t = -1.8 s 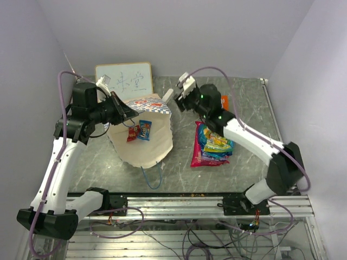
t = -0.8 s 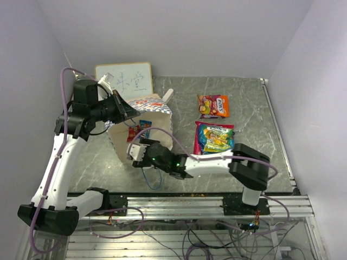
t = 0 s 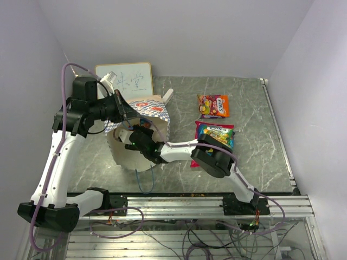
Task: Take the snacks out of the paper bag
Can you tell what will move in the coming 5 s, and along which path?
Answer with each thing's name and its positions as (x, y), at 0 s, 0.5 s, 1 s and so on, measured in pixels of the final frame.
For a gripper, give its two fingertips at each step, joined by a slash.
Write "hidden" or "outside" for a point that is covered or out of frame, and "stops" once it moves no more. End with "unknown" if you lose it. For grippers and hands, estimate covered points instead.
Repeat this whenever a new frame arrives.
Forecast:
checkered paper bag: (138, 133) (139, 131) (139, 130) (139, 126) stops
small blue candy packet: (144, 129) (145, 127) hidden (157, 139) hidden hidden hidden (210, 101) hidden hidden hidden
robot's left gripper: (140, 115)/(140, 115) (140, 115)/(140, 115) (139, 113)/(139, 113) (140, 108)/(140, 108) (140, 107)/(140, 107) (139, 107)/(139, 107) (138, 107)/(138, 107) (138, 108)/(138, 108) (139, 110)/(139, 110) stops
robot's right gripper: (139, 140)/(144, 129) (143, 128)/(145, 125) (140, 139)/(140, 137) (151, 147)/(151, 145) (177, 127)/(178, 125) (208, 102)/(209, 101) (210, 98)/(211, 98) (204, 99)/(206, 98) (208, 99)/(209, 97) (205, 107)/(206, 104) (203, 115)/(208, 98)

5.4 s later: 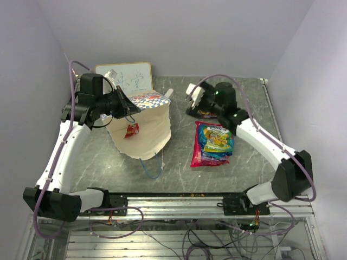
checkered paper bag: (139, 125) (139, 127) (140, 128) (140, 129) (140, 131) (140, 131) (140, 132) (148, 135) (152, 128) (147, 115) (143, 112)
small red candy packet: (132, 130) (132, 131) (132, 132) (132, 132) hidden (138, 132) (142, 132) (156, 114) (172, 91) (186, 76) (203, 71)
robot's left gripper: (140, 110)/(140, 110) (141, 113)/(141, 113) (142, 115)/(142, 115) (142, 114)/(142, 114) (142, 117)/(142, 117) (142, 116)/(142, 116) (143, 112)/(143, 112) (146, 101)/(146, 101) (149, 91)/(149, 91) (135, 96)/(135, 96) (122, 93)/(123, 90)
robot's right gripper: (188, 108)/(197, 89) (143, 159)/(145, 137) (142, 149)/(138, 134) (136, 148)/(130, 135) (134, 141)/(130, 132) (136, 138)/(135, 137) (142, 139)/(142, 139) (152, 129)/(152, 128) (170, 94)/(170, 94) (178, 85)/(179, 84) (206, 75)/(207, 75)

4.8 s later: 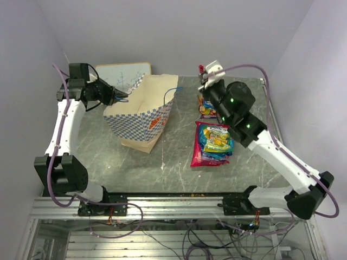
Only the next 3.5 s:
small red candy packet: (203, 71) hidden (223, 99) (221, 101) (219, 103) stops
robot's left gripper: (127, 95)/(127, 95) (112, 91)/(120, 80) (105, 96)/(117, 83) (101, 96)/(115, 83) (100, 98)/(114, 85) (98, 97)/(114, 87) (110, 79)/(131, 78) (100, 83)/(122, 83)
robot's right gripper: (199, 75)/(200, 74) (219, 83)/(220, 83) (220, 91)/(220, 91) (213, 97)/(214, 97) (207, 98)/(215, 100) (202, 87)/(220, 90) (217, 74)/(236, 77) (241, 71)/(260, 76)

